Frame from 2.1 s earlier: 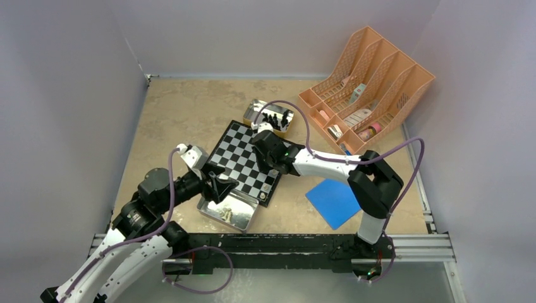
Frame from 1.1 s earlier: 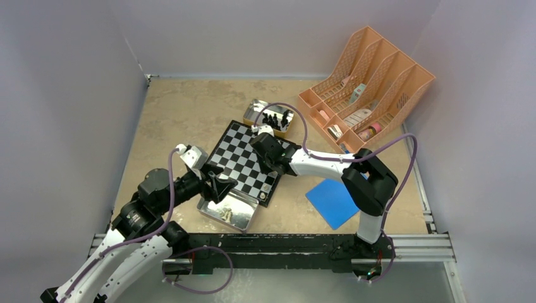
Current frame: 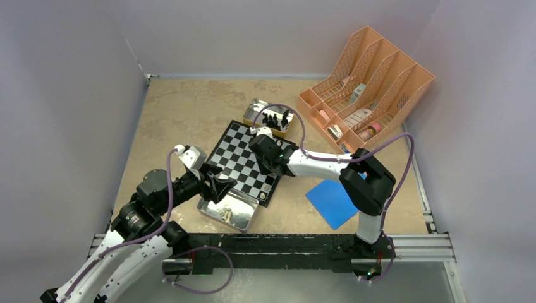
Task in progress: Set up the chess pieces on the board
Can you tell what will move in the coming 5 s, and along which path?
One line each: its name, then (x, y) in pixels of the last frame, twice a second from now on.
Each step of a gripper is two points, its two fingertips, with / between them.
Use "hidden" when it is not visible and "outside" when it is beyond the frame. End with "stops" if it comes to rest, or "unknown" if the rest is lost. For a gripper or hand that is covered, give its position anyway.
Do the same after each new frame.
robot's left gripper: (223, 168)/(236, 180) (223, 168)/(235, 179) (218, 170)/(237, 178) (217, 181)/(239, 181) (224, 196)/(235, 195) (219, 207)/(230, 206) (218, 212)/(229, 211) (218, 212)/(226, 212) (221, 212)/(223, 212) (222, 202)/(225, 202) (238, 176)/(240, 176)
robot's right gripper: (263, 167)/(265, 166) (263, 168)/(266, 167) (261, 164)/(268, 162) (266, 149)/(275, 147) (272, 155)/(280, 152) (272, 152)/(280, 149) (271, 153)/(279, 150) (271, 153)/(279, 150) (272, 153)/(280, 150) (272, 154)/(280, 151) (276, 157)/(284, 154)

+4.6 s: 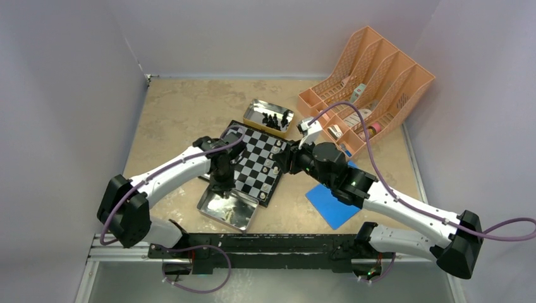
robot's left gripper: (225, 196)/(227, 196) (242, 170)/(244, 171) (248, 167)/(254, 168) (235, 156)/(252, 158) (217, 154)/(237, 157) (206, 159)/(228, 167) (200, 166)/(222, 175) stops
robot's right gripper: (273, 155)/(281, 151) (276, 157)/(284, 154) (279, 157)/(287, 154) (272, 163)/(280, 160) (262, 168)/(270, 165) (248, 167)/(256, 164) (248, 168)/(256, 165) (248, 169)/(255, 166) (250, 167)/(251, 166) (246, 162)/(247, 161) (266, 138)/(268, 138)

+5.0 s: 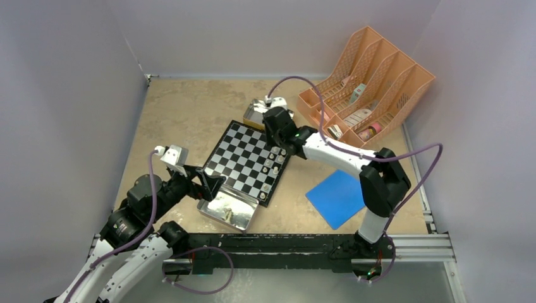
robot's left gripper: (203, 167)/(225, 176) (203, 168)/(225, 177) (203, 168)/(225, 177) (203, 168)/(224, 177) (203, 168)/(225, 177) (203, 168)/(225, 177) (202, 168)/(224, 177) (202, 168)/(225, 173) (216, 175)/(235, 176) (226, 196)/(237, 195) (228, 197)/(238, 197)
robot's right gripper: (268, 137)/(269, 137) (285, 129)/(286, 129) (287, 134)/(289, 134) (287, 140)/(289, 140) (286, 144)/(288, 143) (286, 144)/(288, 143) (285, 143)/(289, 143) (281, 130)/(289, 129) (279, 139)/(286, 137) stops

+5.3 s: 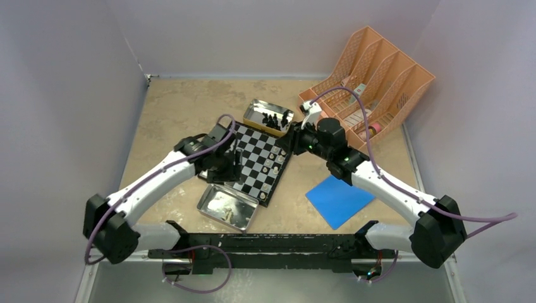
robot's left gripper: (225, 183)/(241, 182) (214, 152)/(231, 153) (198, 155)/(214, 158) (186, 159)/(202, 163) (186, 163)/(202, 167) (187, 165)/(202, 168) (188, 169)/(202, 171) (195, 174)/(206, 174) (220, 184)/(229, 183) (234, 182)/(241, 181) (237, 181)/(244, 180)
robot's right gripper: (276, 141)/(282, 138) (242, 178)/(247, 173) (231, 201)/(233, 194) (224, 209)/(226, 201) (225, 215)/(226, 207) (224, 219)/(225, 212) (228, 209)/(228, 208) (228, 204)/(228, 203) (235, 193)/(235, 192) (240, 186)/(240, 186) (242, 184)/(243, 184)

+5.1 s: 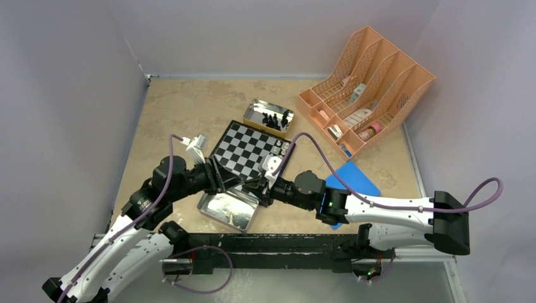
robot's left gripper: (238, 180)/(244, 179) (239, 178)/(241, 178) (242, 171)/(243, 171) (245, 170)/(246, 169) stops
robot's right gripper: (242, 185)/(243, 184) (241, 190)/(246, 181) (255, 182)/(258, 174) (249, 182)/(251, 178) (249, 178)/(250, 176) (249, 176)/(250, 174) (248, 173)/(248, 173) (250, 173)/(250, 170) (251, 175)/(252, 172) stops

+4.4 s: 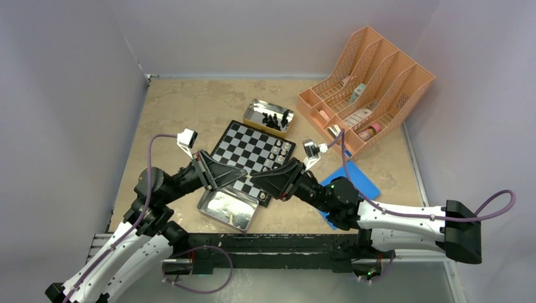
white chess piece: (249, 177) (249, 175) (264, 163) (272, 164) hidden hidden hidden hidden hidden hidden hidden
robot's left gripper: (246, 170)/(246, 170) (248, 168)/(247, 168) (247, 168)/(252, 167) (234, 158)/(246, 163) (225, 161)/(238, 169) (210, 160)/(224, 168) (209, 161)/(223, 169) (209, 161)/(224, 169) (209, 161)/(224, 169) (209, 161)/(224, 169) (229, 171)/(238, 186)
robot's right gripper: (250, 178)/(251, 176) (251, 176)/(251, 176) (273, 164)/(273, 163) (277, 165)/(277, 165) (274, 169)/(274, 169) (273, 176)/(273, 176) (275, 178)/(275, 178) (272, 177)/(273, 177) (271, 178)/(272, 177) (271, 178)/(271, 178) (268, 171)/(268, 171)

